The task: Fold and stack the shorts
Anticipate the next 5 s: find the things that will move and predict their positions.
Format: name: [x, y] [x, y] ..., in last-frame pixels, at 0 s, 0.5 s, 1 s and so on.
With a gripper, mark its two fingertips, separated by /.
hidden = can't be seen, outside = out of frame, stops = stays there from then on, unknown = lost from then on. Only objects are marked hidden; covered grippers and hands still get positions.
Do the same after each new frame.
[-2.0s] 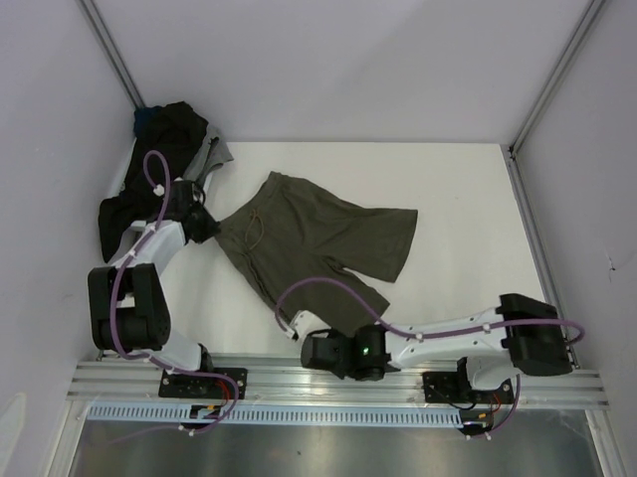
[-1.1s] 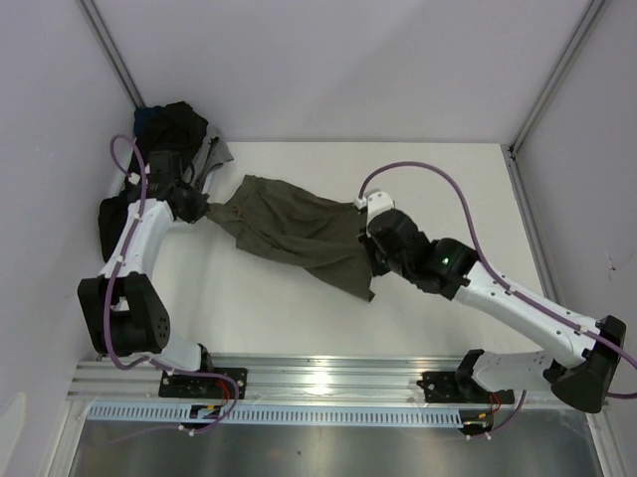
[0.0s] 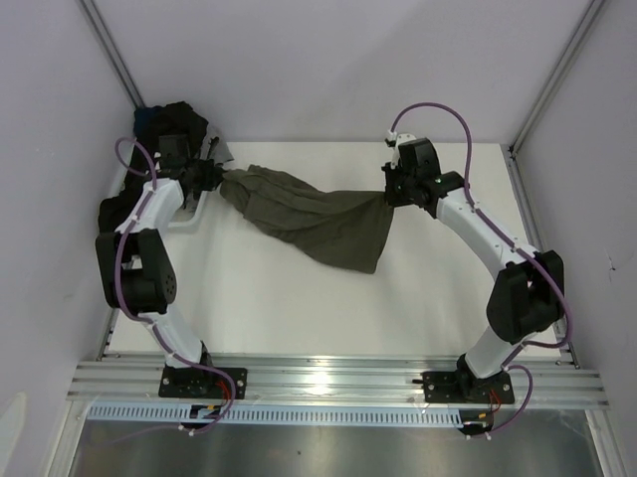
olive green shorts: [315, 217] [318, 205] [318, 202] [318, 201] [318, 201] [318, 201] [318, 202] [326, 217] [333, 231] [334, 236] [334, 236]
robot's left gripper: [226, 173]/[226, 173] [243, 157]/[243, 157] [253, 158]/[252, 148] [247, 167]/[248, 138] [240, 166]/[255, 140] [239, 177]/[260, 156] [238, 184]/[262, 166] [251, 183]/[279, 173] [279, 149]/[304, 151] [293, 161]/[314, 169] [308, 174]/[309, 174]
robot's right gripper: [387, 199]/[387, 199] [392, 189]/[392, 189] [391, 187]/[395, 187] [388, 183]/[409, 186] [388, 198]/[403, 208] [384, 196]/[397, 206] [378, 205]/[380, 206] [392, 238]/[392, 238] [395, 265]/[395, 265] stops

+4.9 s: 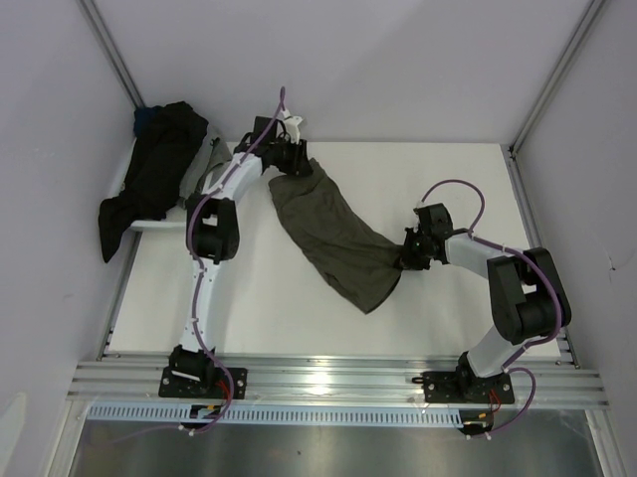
olive green shorts: [334, 236] [337, 242] [339, 246] [339, 246] [339, 246] [337, 246] [336, 246] [335, 246] [340, 245] [346, 243] [356, 235]
robot's left gripper: [305, 171]/[313, 173] [302, 172]/[302, 172] [292, 178]/[306, 177] [304, 177]/[318, 177] [313, 173]/[328, 177] [314, 177]/[328, 181] [326, 180]/[326, 180] [316, 176]/[316, 176] [306, 171]/[310, 171] [279, 159]/[302, 158] [253, 203]/[278, 197]
robot's right gripper: [396, 267]/[396, 267] [399, 273]/[399, 273] [402, 279]/[402, 279] [399, 280]/[399, 280] [398, 280]/[398, 280] [396, 281]/[396, 281] [394, 281]/[394, 281] [394, 281]/[394, 281] [390, 285]/[390, 285] [407, 278]/[407, 278] [423, 243]/[444, 250]

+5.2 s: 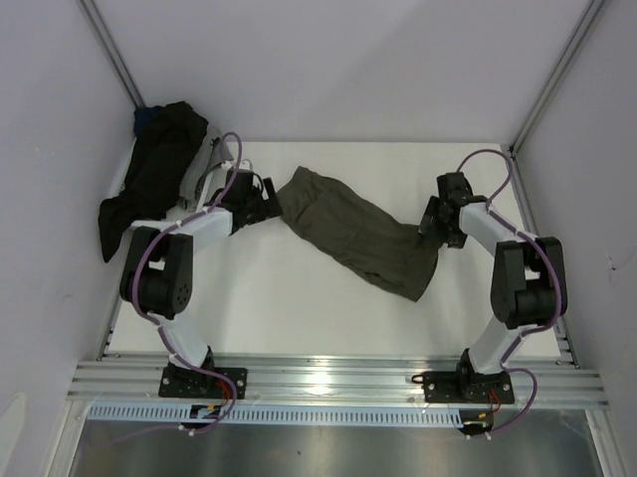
olive green shorts: [359, 234] [359, 234] [359, 234] [359, 234] [356, 235] [350, 239] [344, 251] [337, 263] [337, 261] [342, 254] [349, 252]
robot's left gripper: [253, 218]/[279, 209] [267, 206]/[290, 195] [273, 209]/[294, 196] [273, 208]/[291, 192] [280, 202]/[287, 195] [274, 205]/[274, 205] [263, 228]/[263, 228] [258, 248]/[258, 248] [250, 268]/[252, 267] [245, 287]/[267, 274] [250, 282]/[270, 268]
robot's right gripper: [424, 236]/[447, 245] [386, 226]/[386, 226] [337, 231]/[337, 231] [331, 234]/[331, 234] [328, 235]/[328, 235] [326, 242]/[326, 242] [336, 252]/[337, 252] [337, 265]/[337, 265] [343, 256]/[343, 256] [359, 248]/[359, 248] [368, 246]/[368, 246]

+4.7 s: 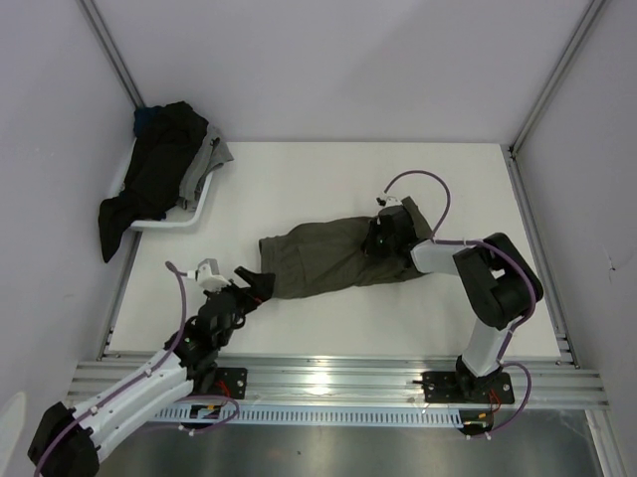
olive green shorts: [346, 252] [350, 251] [350, 251] [350, 251] [348, 253] [333, 261] [310, 264] [307, 265] [306, 266] [299, 270] [296, 270]
robot's left gripper: [249, 287]/[271, 274] [257, 278]/[277, 266] [268, 267]/[285, 256] [268, 257]/[286, 247] [278, 255]/[280, 254] [263, 249]/[263, 249] [250, 247]/[250, 247] [244, 244]/[244, 244] [244, 246]/[244, 246] [248, 244]/[248, 244] [254, 232]/[254, 232]
robot's right gripper: [363, 247]/[363, 247] [368, 246]/[368, 246] [368, 249]/[368, 249] [364, 249]/[364, 249] [363, 249]/[363, 249] [340, 264]/[340, 264] [308, 269]/[308, 269] [311, 265]/[311, 265] [305, 249]/[305, 249] [296, 256]/[296, 256] [282, 264]/[282, 264]

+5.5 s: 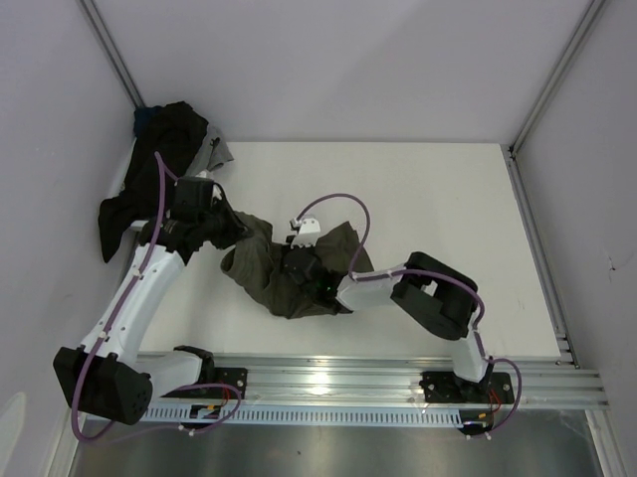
olive green shorts: [295, 268] [299, 270] [303, 269] [296, 269] [298, 275] [303, 279] [308, 282] [313, 284] [317, 286] [321, 287] [325, 289]
robot's left gripper: [251, 234]/[251, 234] [247, 236]/[247, 236] [258, 233]/[258, 233] [260, 217]/[260, 217] [272, 223]/[272, 223] [286, 234]/[286, 234] [290, 239]/[290, 239] [304, 240]/[304, 240] [336, 249]/[336, 249] [330, 265]/[330, 265] [334, 263]/[334, 263]
robot's right gripper: [283, 248]/[283, 248] [347, 240]/[347, 240] [368, 279]/[368, 279] [343, 301]/[343, 301] [337, 303]/[337, 303] [356, 288]/[356, 288] [354, 287]/[354, 287] [345, 287]/[345, 287] [349, 290]/[349, 290] [369, 301]/[369, 301] [394, 287]/[394, 287]

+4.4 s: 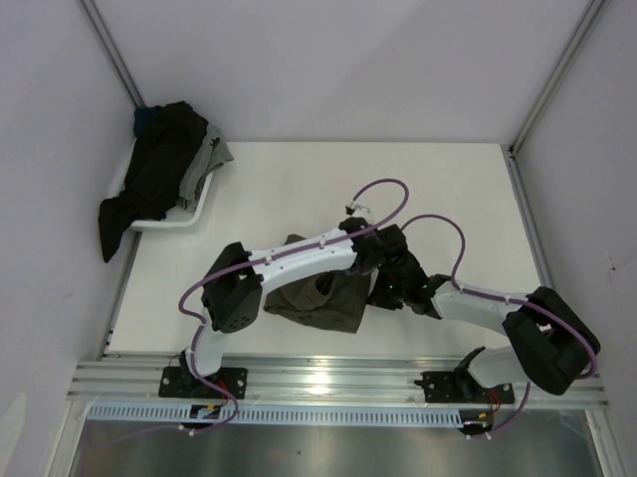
olive green shorts: [320, 287] [324, 289] [328, 291] [331, 292] stops
robot's left gripper: [330, 265]/[330, 265] [334, 263]/[334, 263] [341, 268]/[341, 268] [348, 280]/[383, 286] [335, 259]/[371, 263] [328, 294]/[358, 304] [342, 307]/[369, 323] [341, 309]/[369, 327] [321, 277]/[353, 290] [290, 285]/[323, 291] [287, 286]/[320, 291]
robot's right gripper: [368, 301]/[368, 301] [392, 287]/[392, 287] [416, 275]/[416, 275] [420, 274]/[420, 274] [405, 274]/[413, 279] [368, 266]/[373, 268] [354, 272]/[357, 274] [352, 266]/[356, 269] [349, 247]/[370, 252] [371, 287]/[394, 295] [360, 295]/[382, 303]

